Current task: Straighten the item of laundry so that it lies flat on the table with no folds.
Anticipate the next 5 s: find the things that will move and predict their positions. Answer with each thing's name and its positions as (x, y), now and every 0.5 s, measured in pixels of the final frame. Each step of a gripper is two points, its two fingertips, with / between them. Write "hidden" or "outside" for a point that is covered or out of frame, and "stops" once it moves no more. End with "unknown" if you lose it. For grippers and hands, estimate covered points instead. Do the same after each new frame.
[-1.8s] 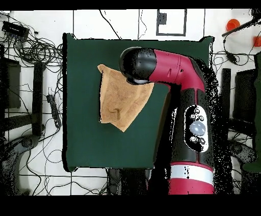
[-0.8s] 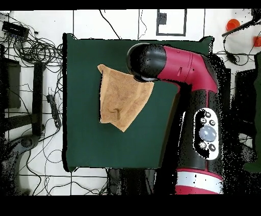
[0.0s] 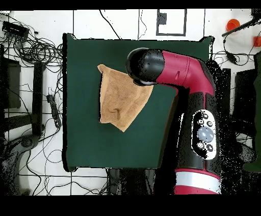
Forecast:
gripper: (143, 67)/(153, 67) (143, 68)/(152, 69) (143, 69)/(152, 70) (140, 69)/(150, 70) (134, 69)/(143, 71) (132, 71)/(141, 74) (132, 77)/(140, 80) (131, 81)/(139, 85) (130, 86)/(138, 90) (129, 92)/(137, 95) (128, 98)/(136, 101)

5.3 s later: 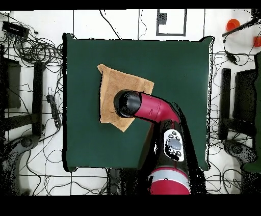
gripper: (127, 101)/(135, 104) (126, 107)/(133, 110) (125, 111)/(133, 114) (125, 111)/(133, 114) (124, 110)/(131, 113) (123, 114)/(130, 117) (122, 119)/(129, 122) stops

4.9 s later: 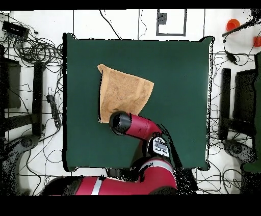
gripper: (122, 119)/(129, 122) (122, 119)/(128, 122) (123, 119)/(125, 120) (124, 119)/(124, 119) (124, 119)/(124, 119) (124, 119)/(124, 119) (124, 119)/(124, 119) (124, 119)/(124, 119) (125, 119)/(125, 119) (125, 119)/(126, 119) (129, 120)/(129, 120)

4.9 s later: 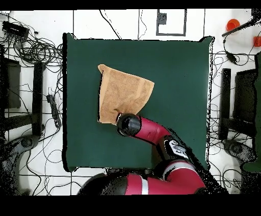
tan towel: (124, 97) (124, 99) (127, 101) (128, 102) (131, 104) (138, 108) (141, 111) (144, 114) (147, 115) stops
gripper: (126, 120)/(126, 120) (136, 121)/(136, 122) (143, 123)/(143, 123) (143, 124)/(143, 124) (148, 125)/(148, 125) (156, 130)/(156, 130) (161, 132)/(161, 132) (165, 133)/(165, 133) (170, 134)/(170, 134) stops

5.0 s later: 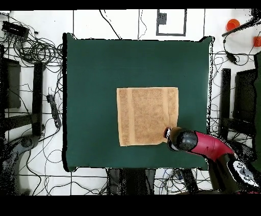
gripper: (171, 134)/(171, 134) (172, 133)/(172, 133) (173, 132)/(173, 133) (171, 130)/(178, 133) (170, 130)/(177, 133) (168, 129)/(175, 131) (169, 128)/(176, 131) (167, 130)/(174, 133) stops

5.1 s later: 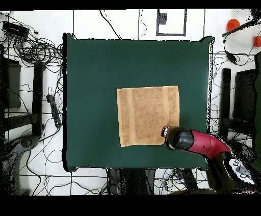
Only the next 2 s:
gripper: (166, 131)/(173, 133) (167, 128)/(175, 130) (166, 127)/(174, 129) (164, 126)/(171, 128) (164, 126)/(171, 128)

